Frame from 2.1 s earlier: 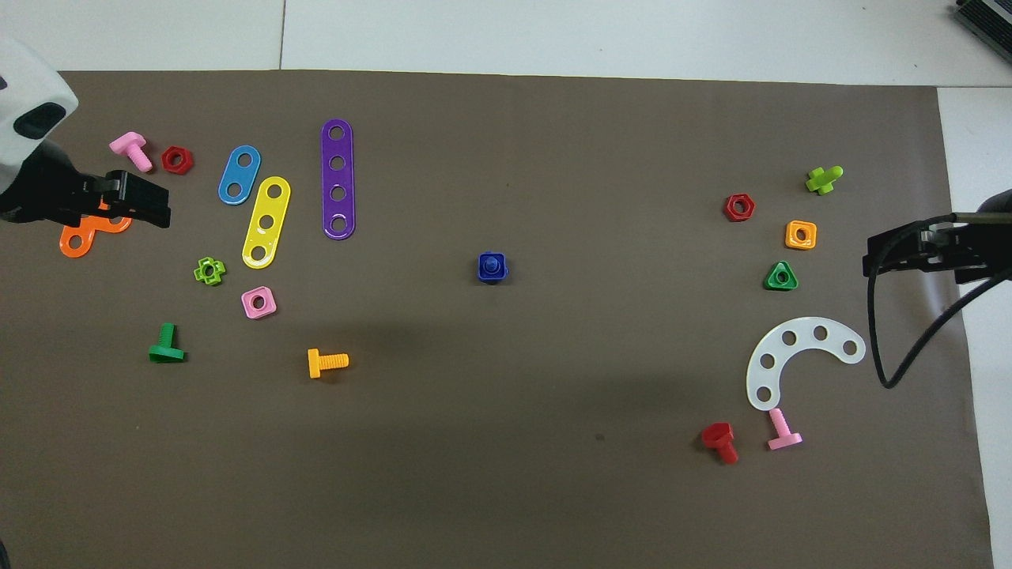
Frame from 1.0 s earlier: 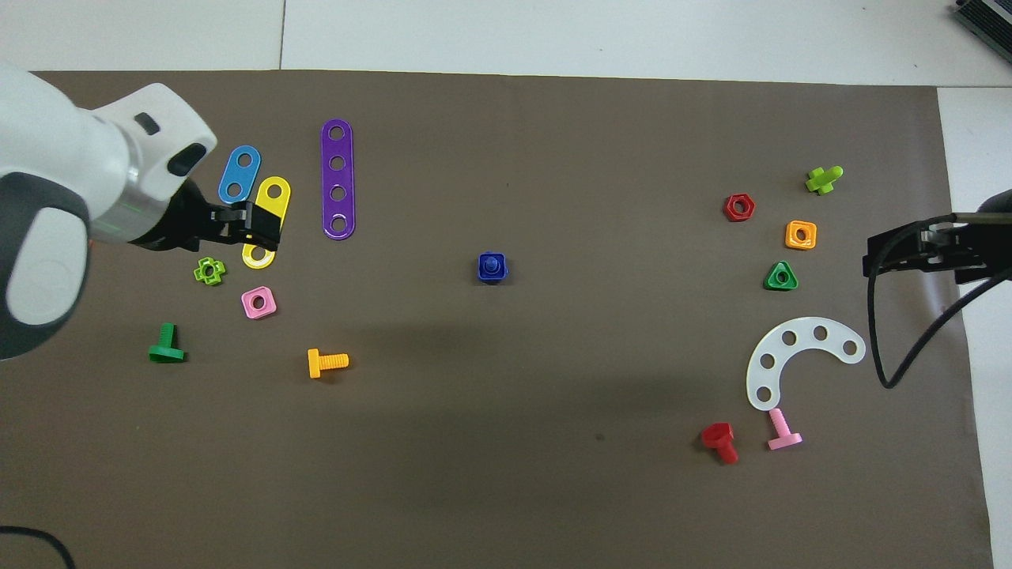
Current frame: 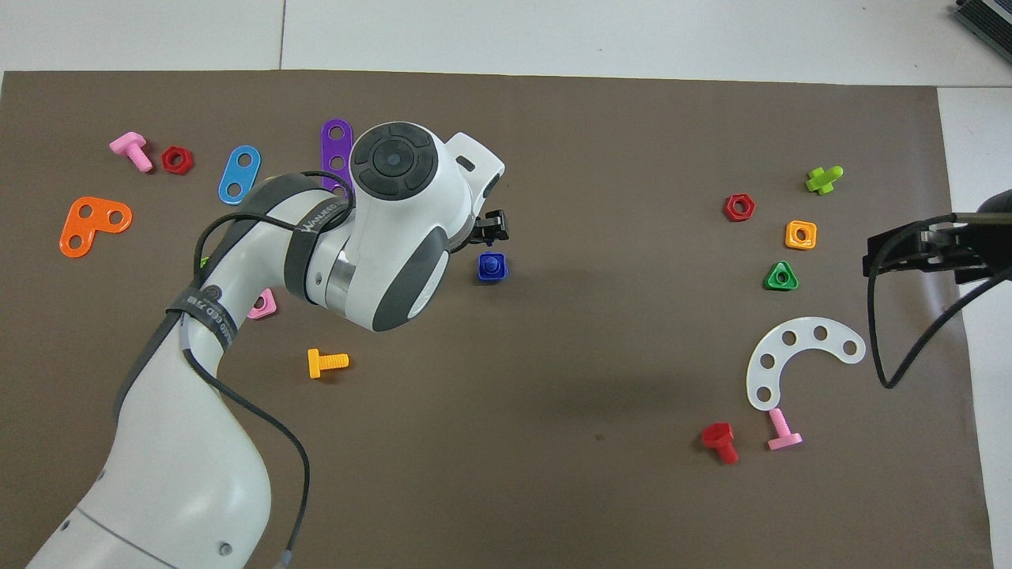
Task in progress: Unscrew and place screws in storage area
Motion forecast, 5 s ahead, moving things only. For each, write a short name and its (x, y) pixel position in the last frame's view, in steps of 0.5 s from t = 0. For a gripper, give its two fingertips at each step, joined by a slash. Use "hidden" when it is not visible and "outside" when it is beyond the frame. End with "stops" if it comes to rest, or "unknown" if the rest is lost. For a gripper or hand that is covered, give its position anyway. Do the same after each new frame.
blue square nut: (492, 267) (492, 267) (492, 267) hidden hidden hidden hidden hidden (429, 226) (327, 234) (329, 275)
robot's left gripper: (486, 235)/(431, 243) (498, 228)/(449, 232) (511, 251)/(464, 251) (513, 257)/(469, 256) (508, 264)/(470, 262) (506, 264)/(472, 263) (504, 264)/(477, 263) (504, 257)/(476, 258) (445, 217)/(416, 220) (336, 232)/(307, 232) (342, 272)/(315, 271)

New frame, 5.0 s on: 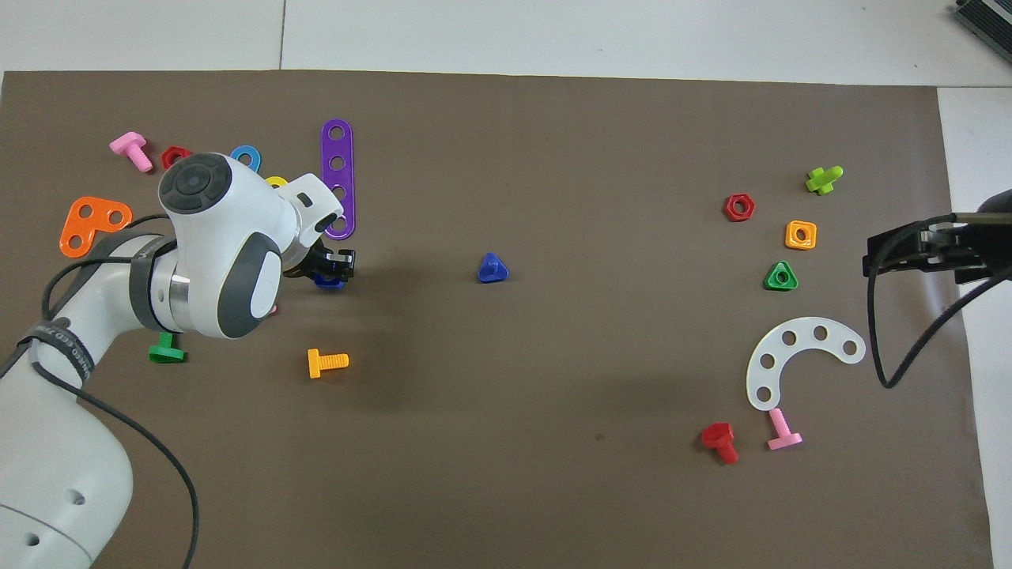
robot's left gripper: (342, 272)/(315, 271) (347, 279)/(311, 277) (343, 258)/(287, 256) (226, 218)/(161, 224) (171, 218)/(93, 223) (159, 220)/(76, 224) (162, 227)/(78, 229) (158, 237)/(76, 239) stops
robot's right gripper: (958, 272)/(870, 266) (958, 272)/(870, 266) (958, 272)/(870, 266) (958, 272)/(870, 266) (958, 272)/(870, 266) (958, 270)/(871, 263) (887, 249)/(806, 247) (630, 249)/(562, 243) (532, 253)/(475, 249) (506, 257)/(475, 256) (508, 266)/(481, 265)

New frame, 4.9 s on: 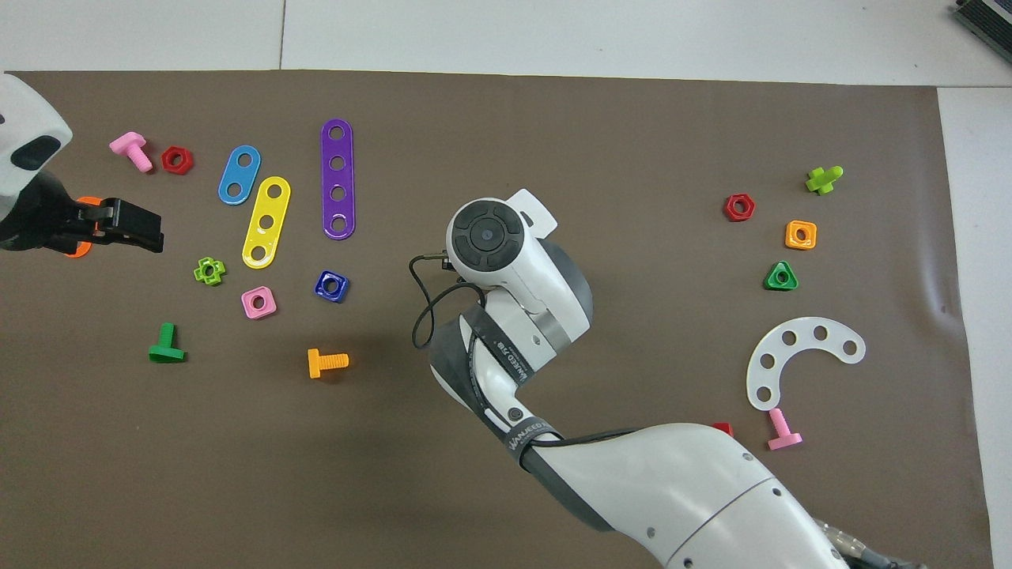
blue triangular-head screw: hidden hidden hidden hidden (710, 242) (722, 264) (729, 275) (727, 267) stops
robot's right gripper: (508, 266)/(481, 265) (507, 265)/(481, 265) (500, 264)/(486, 264) (529, 231)/(517, 230) (713, 232)/(700, 231) (747, 271)/(736, 270) (742, 268)/(731, 267) (743, 262)/(726, 260) (914, 249)/(834, 235) (994, 266)/(903, 246) (962, 284)/(876, 271)

